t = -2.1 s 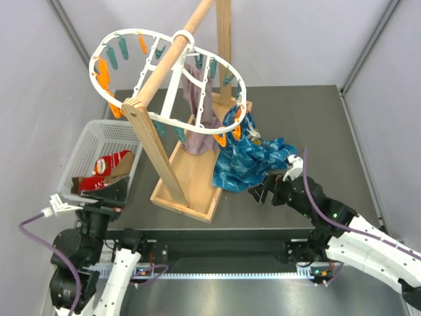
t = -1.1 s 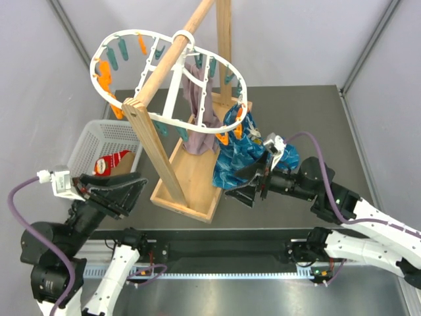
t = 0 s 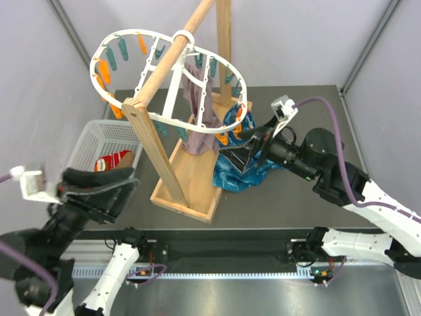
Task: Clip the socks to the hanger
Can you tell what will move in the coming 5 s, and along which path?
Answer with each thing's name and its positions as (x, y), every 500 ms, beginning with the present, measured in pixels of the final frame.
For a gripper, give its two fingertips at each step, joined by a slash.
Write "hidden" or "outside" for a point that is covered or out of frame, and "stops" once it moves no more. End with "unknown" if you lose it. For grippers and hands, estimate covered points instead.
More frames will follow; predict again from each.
white round clip hanger: (169, 79) (169, 79) (168, 78) (181, 69) (196, 57) (193, 54) (189, 58) (188, 60) (190, 59) (192, 57) (196, 54)
mauve garment: (201, 111) (202, 110) (202, 110) (207, 105) (213, 99) (212, 98) (210, 100) stops
robot's left gripper: (131, 165)/(137, 174) (92, 120)/(104, 108) (91, 101)/(104, 87) (109, 94)/(115, 88) (135, 81)/(139, 78) (135, 67)/(142, 62) (118, 94)/(135, 89) (159, 126)/(169, 126) (166, 124)/(176, 126) (173, 114)/(181, 118) (181, 111)/(187, 114)
robot's right gripper: (220, 149)/(237, 134) (255, 114)/(277, 114) (244, 117)/(257, 120) (232, 114)/(236, 116) (251, 100)/(252, 101) (247, 91)/(250, 95) (256, 109)/(270, 106) (235, 144)/(246, 134) (220, 129)/(232, 122) (202, 117)/(212, 111) (199, 105)/(208, 102)

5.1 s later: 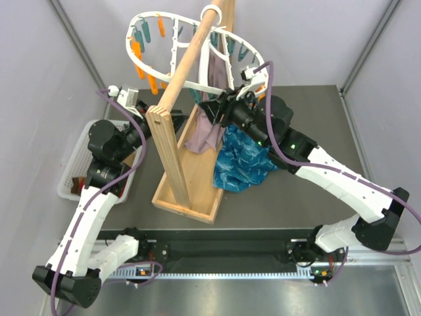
white round clip hanger: (197, 53) (199, 54) (199, 53) (199, 52) (200, 51) (202, 51) stops
robot's left gripper: (181, 111)/(187, 114) (181, 107)/(187, 111) (182, 108)/(188, 112) (184, 109)/(190, 112) (190, 105)/(197, 109) (193, 103)/(197, 105) (198, 98)/(199, 100) (205, 100)/(205, 101) (208, 103)/(208, 103) (205, 102)/(205, 102) (204, 105)/(212, 110)
robot's right gripper: (200, 103)/(208, 100) (200, 102)/(208, 99) (195, 104)/(204, 101) (193, 94)/(199, 93) (194, 94)/(196, 93) (196, 94)/(198, 94) (200, 95)/(201, 94) (200, 94)/(201, 93) (201, 93)/(209, 93) (199, 99)/(213, 99) (201, 99)/(213, 97)

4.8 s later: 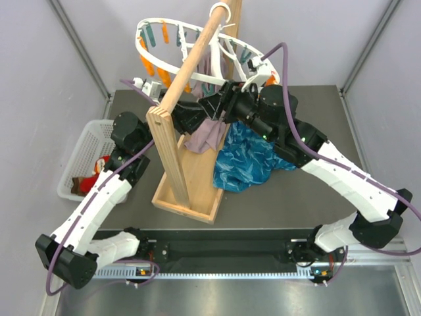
robot's left gripper: (203, 104)/(211, 109) (202, 103)/(210, 107) (185, 103)/(193, 107) (190, 99)/(199, 107) (187, 99)/(196, 105) (191, 95)/(198, 103) (199, 91)/(200, 101) (206, 91)/(207, 98) (215, 95)/(216, 97) (212, 94)/(213, 95) (212, 94)/(213, 95)
robot's right gripper: (199, 101)/(212, 100) (204, 96)/(214, 95) (208, 105)/(217, 102) (193, 114)/(206, 109) (197, 101)/(214, 99) (210, 106)/(227, 102) (221, 107)/(238, 104) (215, 108)/(231, 104) (203, 102)/(218, 99) (203, 94)/(219, 91) (198, 95)/(213, 92)

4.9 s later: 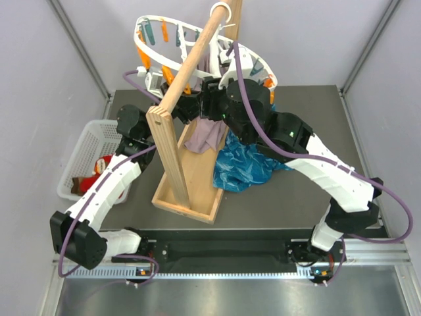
robot's left gripper: (212, 94)/(213, 95) (212, 94)/(213, 96) (212, 93)/(213, 95) (204, 97)/(213, 105) (184, 115)/(197, 120) (200, 103)/(210, 111) (210, 101)/(217, 112) (225, 101)/(229, 106) (224, 102)/(226, 104) (222, 102)/(224, 104) (193, 105)/(210, 113)
robot's right gripper: (198, 96)/(213, 93) (197, 89)/(212, 87) (200, 83)/(210, 81) (201, 83)/(210, 82) (201, 84)/(208, 83) (210, 90)/(216, 89) (214, 94)/(220, 94) (214, 94)/(220, 93) (210, 94)/(222, 93) (207, 92)/(217, 91) (211, 91)/(213, 91)

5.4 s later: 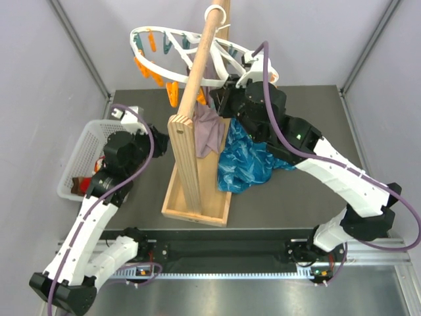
brown sock: hidden hidden (115, 168) (117, 159) (116, 142) (119, 128) (122, 114) (133, 134) (136, 140) stops
red Santa sock: (111, 162) (111, 162) (112, 161) (114, 156) (116, 151) (116, 151) (116, 151) (115, 152) (115, 153) (113, 152) (112, 151)
brown sock: (99, 182) (99, 182) (101, 181) (104, 178) stops
robot's left gripper: (160, 136)/(167, 136) (121, 161)/(130, 156) (121, 170)/(129, 160) (126, 161)/(126, 161) (117, 139)/(117, 139) (117, 118)/(117, 118) (118, 111)/(118, 110) (115, 138)/(123, 130) (115, 145)/(119, 135) (116, 145)/(118, 136) (115, 144)/(116, 138)

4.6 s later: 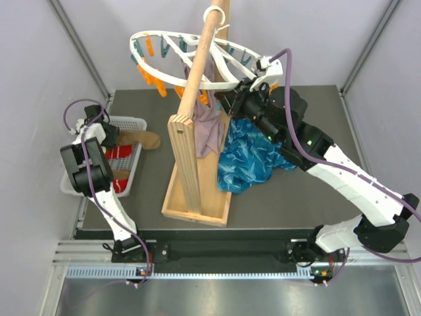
brown sock: (137, 139) (136, 138) (135, 137) (135, 140) (135, 141) (134, 143) (132, 143) (134, 140) (133, 138) (139, 121) (205, 145)
robot's left gripper: (114, 144)/(116, 136) (114, 144)/(116, 139) (113, 143)/(113, 143) (111, 142)/(111, 142) (117, 147)/(117, 147) (111, 154)/(118, 141) (109, 158)/(113, 147) (112, 151)/(112, 151) (111, 137)/(111, 137) (139, 99)/(139, 99) (198, 132)/(198, 132)

